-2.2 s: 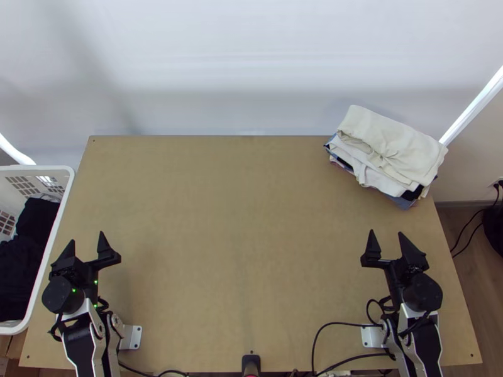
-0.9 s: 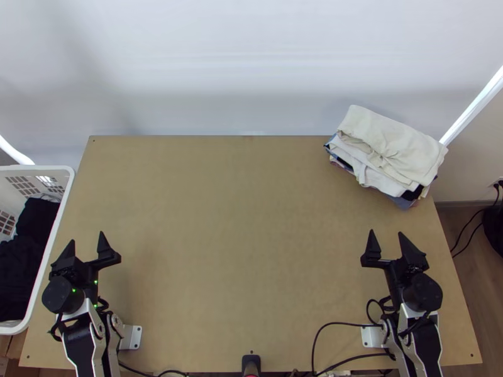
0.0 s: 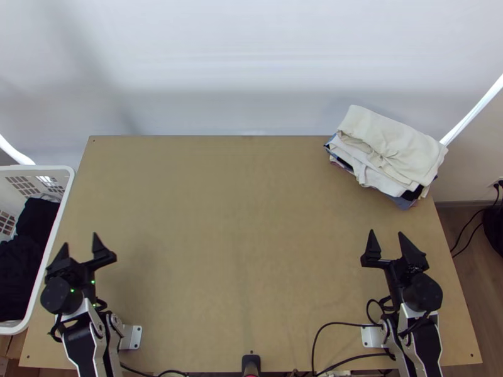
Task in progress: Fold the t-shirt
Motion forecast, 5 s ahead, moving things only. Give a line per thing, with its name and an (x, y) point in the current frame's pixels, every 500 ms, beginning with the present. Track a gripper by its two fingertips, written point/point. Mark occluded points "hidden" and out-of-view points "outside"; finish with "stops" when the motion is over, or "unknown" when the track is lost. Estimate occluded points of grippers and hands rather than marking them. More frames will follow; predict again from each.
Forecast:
black t-shirt: (11, 269) (11, 269) (11, 269) (11, 269) (11, 269) (10, 266) (9, 247) (30, 206) (101, 206) (172, 206) (225, 204)
robot's left gripper: (80, 236)/(80, 236) (20, 219)/(20, 219) outside (4, 248)/(4, 248) (23, 246)/(23, 246) (5, 237)/(5, 237) outside outside (85, 71)/(85, 71) (240, 141)/(240, 141) (269, 152)/(269, 152)

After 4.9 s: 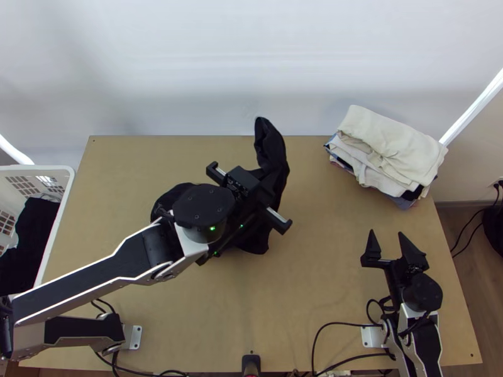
black t-shirt: (229, 206) (202, 205) (175, 207) (155, 208) (160, 211) stops
robot's left gripper: (284, 160)/(284, 160) (158, 131)/(158, 131) (67, 148)/(67, 148) (57, 178)/(57, 178) (92, 204)/(92, 204) (105, 206)/(105, 206) (115, 207)/(115, 207) stops
robot's right gripper: (386, 230)/(386, 230) (386, 230)/(386, 230) (386, 230)/(386, 230) (386, 230)/(386, 230) (386, 230)/(386, 230) (386, 230)/(386, 230) (372, 231)/(372, 231) (339, 221)/(339, 221) (282, 178)/(282, 178) (240, 183)/(240, 183) (203, 176)/(203, 176)

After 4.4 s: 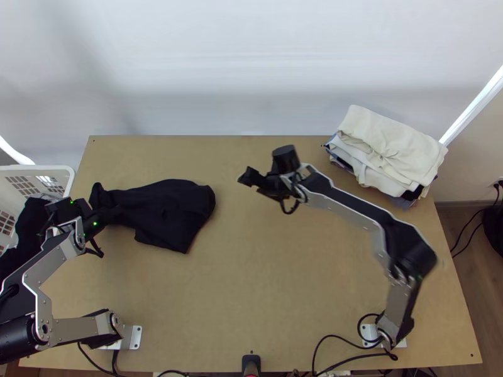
black t-shirt: (163, 211) (163, 211) (163, 211) (164, 207) (173, 179) (190, 175) (202, 209) (204, 218) stops
robot's left gripper: (113, 209)/(113, 209) (112, 209)/(112, 209) (113, 209)/(113, 209) (108, 205)/(108, 205) (66, 143)/(66, 143) (88, 171)/(88, 171) (125, 232)/(125, 232) stops
robot's right gripper: (246, 183)/(246, 183) (208, 177)/(208, 177) (203, 185)/(203, 185) (209, 188)/(209, 188) (255, 128)/(255, 128) (318, 130)/(318, 130) (312, 209)/(312, 209) (280, 230)/(280, 230) (269, 211)/(269, 211) (303, 197)/(303, 197) (316, 215)/(316, 215)

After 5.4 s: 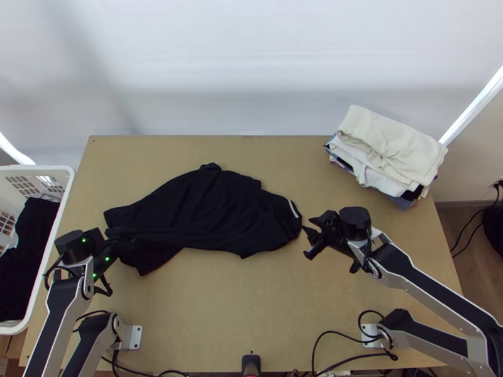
black t-shirt: (204, 218) (204, 218) (204, 218) (204, 217) (202, 215) (196, 201) (193, 176) (191, 150) (194, 135) (219, 159) (243, 205)
robot's left gripper: (126, 233)/(126, 233) (125, 232)/(125, 232) (125, 233)/(125, 233) (125, 233)/(125, 233) (122, 228)/(122, 228) (107, 201)/(107, 201) (85, 160)/(85, 160) (40, 98)/(40, 98) outside outside outside
robot's right gripper: (304, 220)/(304, 220) (294, 224)/(294, 224) (286, 229)/(286, 229) (279, 230)/(279, 230) (286, 214)/(286, 214) (289, 196)/(315, 184) (291, 152)/(321, 143) (308, 93)/(344, 87) (369, 35)/(410, 36) outside (502, 151)/outside

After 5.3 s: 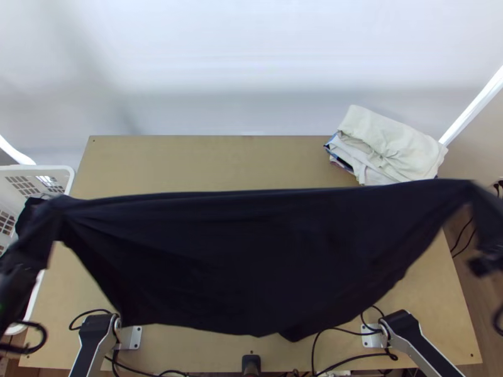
black t-shirt: (257, 251) (246, 254) (241, 246) (235, 224) (233, 220) stops
robot's left gripper: (62, 204)/(62, 204) (120, 215)/(120, 215) (143, 186)/(143, 186) (150, 158)/(150, 158) (154, 154)/(154, 154) (134, 149)/(134, 149) (118, 163)/(118, 163) (117, 166)/(117, 166) (117, 168)/(117, 168) (117, 169)/(117, 169) (127, 195)/(127, 195)
robot's right gripper: (447, 182)/(486, 173) (359, 190)/(392, 185) (312, 166)/(341, 165) (307, 135)/(332, 139) (315, 120)/(315, 120) (323, 165)/(323, 165) (329, 234)/(329, 234) (322, 268)/(322, 268) (312, 268)/(312, 268) (309, 265)/(309, 265) (310, 263)/(310, 263)

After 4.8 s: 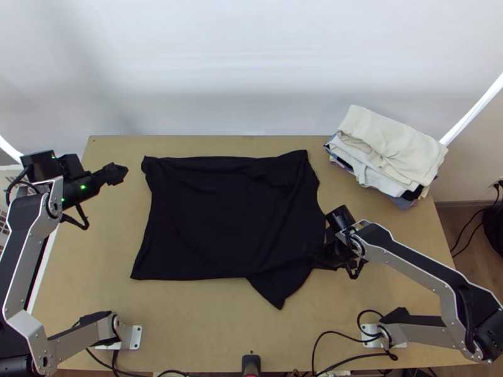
black t-shirt: (233, 220) (233, 220) (233, 220) (233, 220) (233, 220) (233, 220) (233, 220) (231, 208) (228, 189) (228, 171) (242, 114)
robot's left gripper: (118, 174)/(118, 174) (132, 239)/(132, 239) (133, 273)/(133, 273) (134, 271)/(134, 271) (138, 259)/(138, 259) (136, 266)/(136, 266) (135, 276)/(135, 276) (138, 247)/(138, 247) (128, 195)/(128, 195) (106, 142)/(106, 142) (60, 80)/(60, 80)
robot's right gripper: (309, 264)/(309, 264) (309, 262)/(309, 262) (308, 262)/(308, 262) (308, 261)/(308, 261) (307, 261)/(307, 261) (307, 260)/(307, 260) (307, 260)/(307, 260) (309, 256)/(309, 256) (327, 191)/(327, 191) (335, 133)/(335, 133) (386, 34)/(386, 34)

